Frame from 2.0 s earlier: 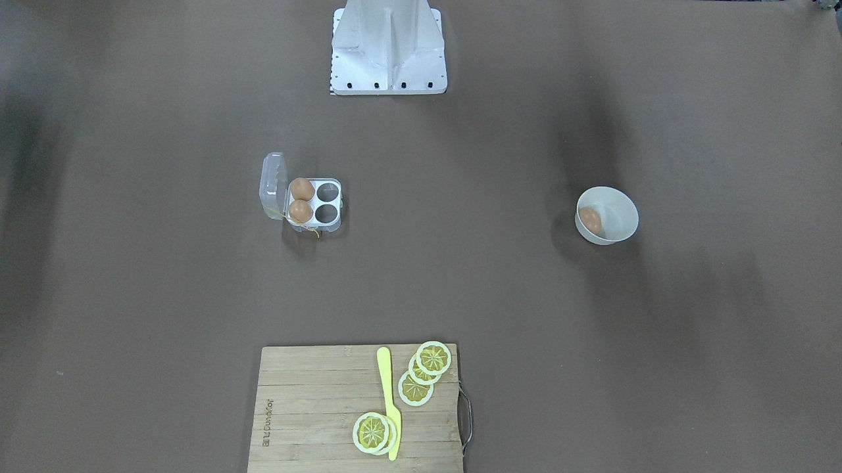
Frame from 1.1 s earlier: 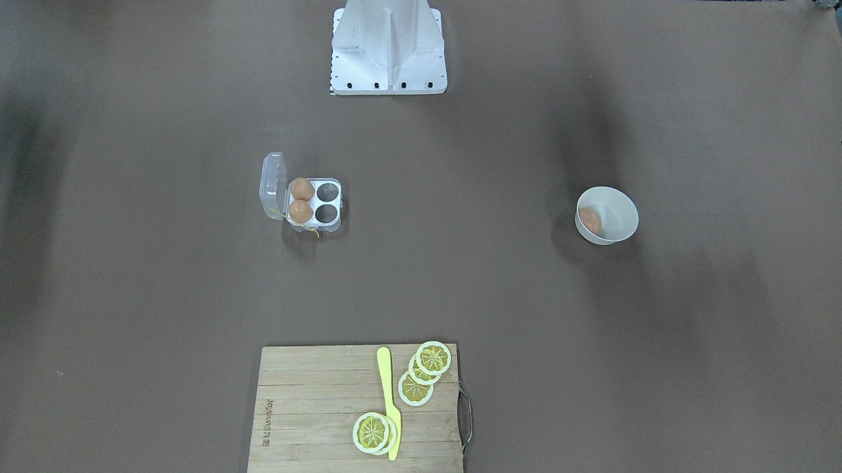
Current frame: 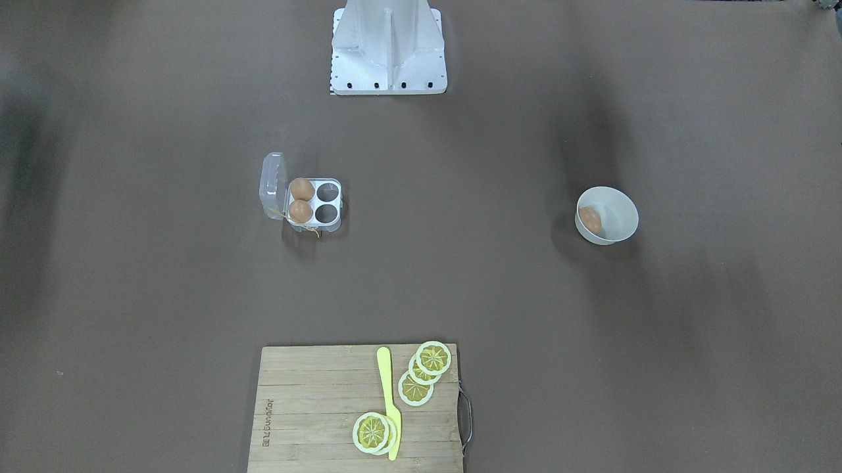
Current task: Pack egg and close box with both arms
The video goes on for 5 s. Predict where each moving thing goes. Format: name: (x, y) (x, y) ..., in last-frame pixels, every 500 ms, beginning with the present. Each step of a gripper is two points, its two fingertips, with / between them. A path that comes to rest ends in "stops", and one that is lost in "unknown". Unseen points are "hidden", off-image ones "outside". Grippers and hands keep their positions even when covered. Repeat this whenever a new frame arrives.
robot's left gripper: outside outside outside (841, 176)/(796, 174) (727, 185)/(682, 187) (655, 195)/(613, 197) (629, 207)/(593, 208) (629, 215)/(594, 216) (625, 223)/(592, 224) (621, 223)/(588, 224) (615, 220)/(582, 221)

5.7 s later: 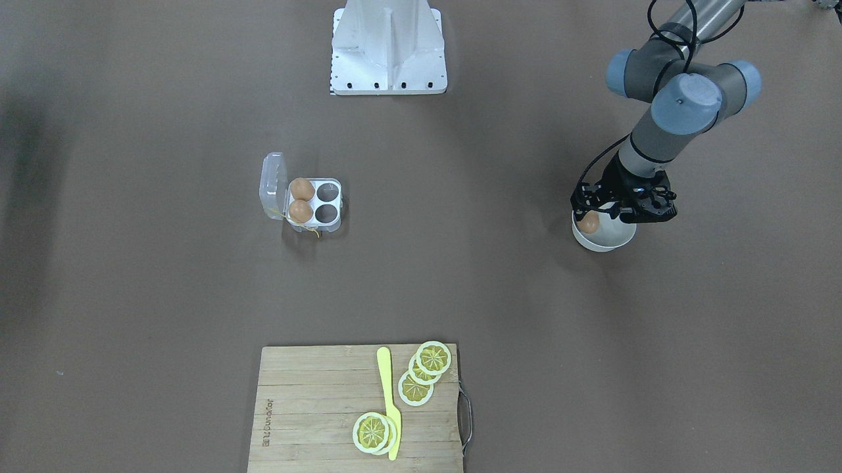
brown egg: (588, 222) (590, 222) (591, 221) (593, 221) (596, 221) (598, 221) (578, 216) (555, 210) (512, 206) (431, 203) (353, 201)
robot's left gripper: (609, 216)/(577, 217) (608, 215)/(577, 216) (609, 215)/(578, 216) (607, 217)/(578, 218) (609, 220)/(581, 221) (606, 222)/(585, 223) (607, 210)/(587, 211) (602, 207)/(580, 207) (510, 207)/(487, 205) (414, 204)/(391, 200) (364, 210)/(341, 205)

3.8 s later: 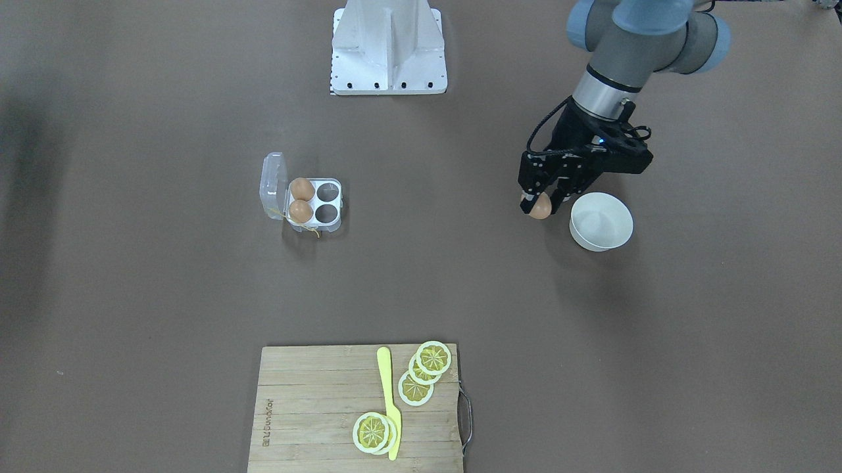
brown egg: (539, 206) (458, 204) (377, 202) (328, 200) (318, 200) (325, 200) (326, 197) (325, 195) stops
robot's left gripper: (547, 212)/(525, 211) (435, 201)/(412, 198) (378, 207)/(355, 203) (335, 211)/(312, 206) (328, 207)/(305, 201) (334, 207)/(312, 202) (335, 207)/(312, 202) (337, 204)/(315, 198) (337, 198)/(308, 190) (341, 185)/(297, 169) (373, 206)/(327, 193)

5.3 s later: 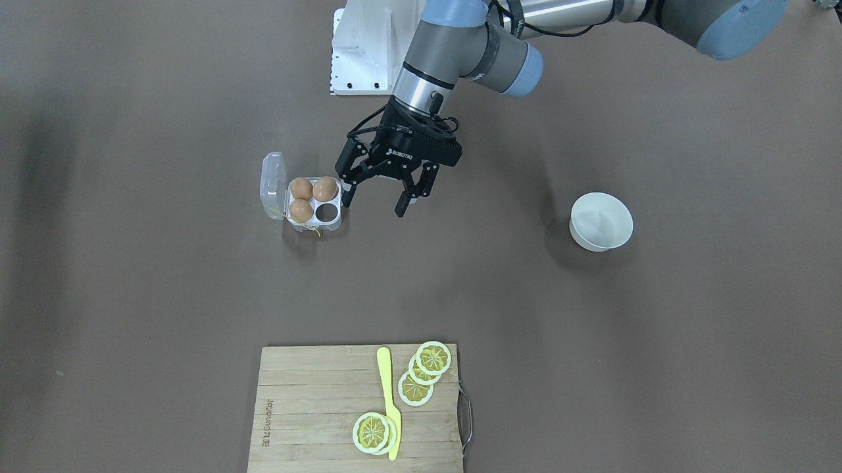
robot's left gripper: (397, 215)/(348, 206) (457, 223)/(409, 218) (505, 217)/(460, 217) (546, 221)/(503, 225) (563, 220)/(522, 225) (565, 220)/(524, 225) (567, 221)/(527, 226) (570, 221)/(529, 228) (569, 223)/(528, 228) (579, 226)/(538, 231) (675, 213)/(629, 210)
robot's right gripper: outside (5, 230)/outside (108, 219)/(68, 230) (161, 201)/(157, 203) (211, 176)/(211, 176) (231, 172)/(231, 172) (263, 178)/(263, 178) (308, 174)/(308, 174) (292, 188)/(284, 190) (238, 212)/(200, 220) (118, 246)/(67, 253)

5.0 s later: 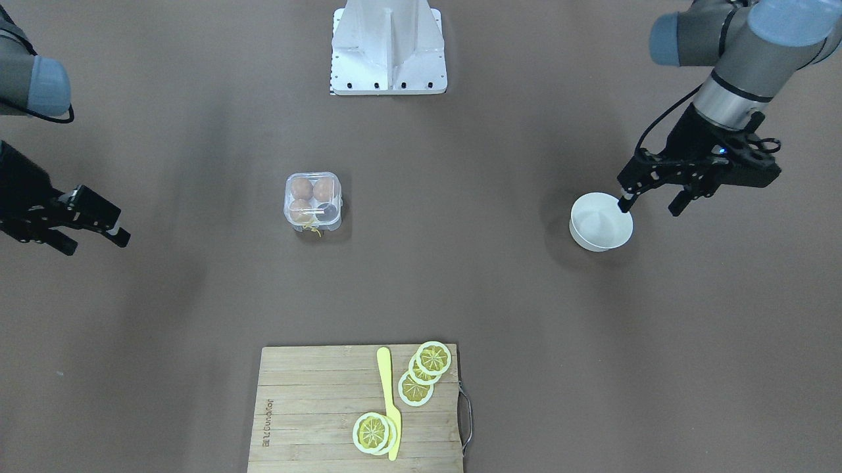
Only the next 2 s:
robot's left gripper: (667, 215)/(620, 212) (798, 184)/(746, 182) outside/(799, 175) outside/(841, 162) outside
robot's right gripper: (127, 244)/(78, 251) outside outside outside outside

